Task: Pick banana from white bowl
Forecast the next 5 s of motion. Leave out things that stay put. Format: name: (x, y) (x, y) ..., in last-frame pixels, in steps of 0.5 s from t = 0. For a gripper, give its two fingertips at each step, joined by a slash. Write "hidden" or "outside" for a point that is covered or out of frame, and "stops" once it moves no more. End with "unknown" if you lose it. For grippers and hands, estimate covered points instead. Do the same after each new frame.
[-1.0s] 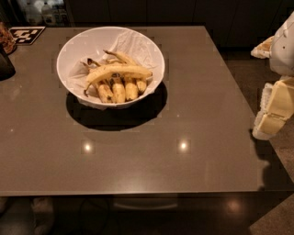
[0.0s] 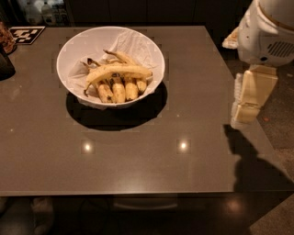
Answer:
robot gripper: (237, 126)/(224, 45) (217, 114)/(203, 38) (197, 102)/(183, 31) (178, 91)/(163, 24) (160, 81)/(143, 17) (143, 76)/(129, 18) (128, 73)/(117, 23) (120, 73)/(113, 29) (119, 73)/(114, 38) (120, 77)/(116, 46) (122, 79)/(119, 53)

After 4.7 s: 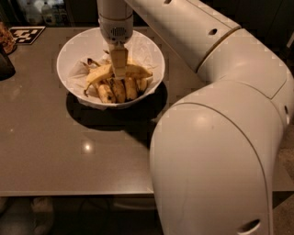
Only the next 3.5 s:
yellow banana: (116, 71) (118, 72) (121, 73) (122, 72) (123, 66) (122, 62) (124, 68) (126, 75)
robot gripper: (120, 78)/(117, 48) (122, 79)/(120, 55) (125, 80)/(123, 62) (126, 80)/(124, 65) (127, 74)/(126, 59) (128, 71)/(128, 56) (131, 79)/(132, 62) (134, 88)/(135, 69)

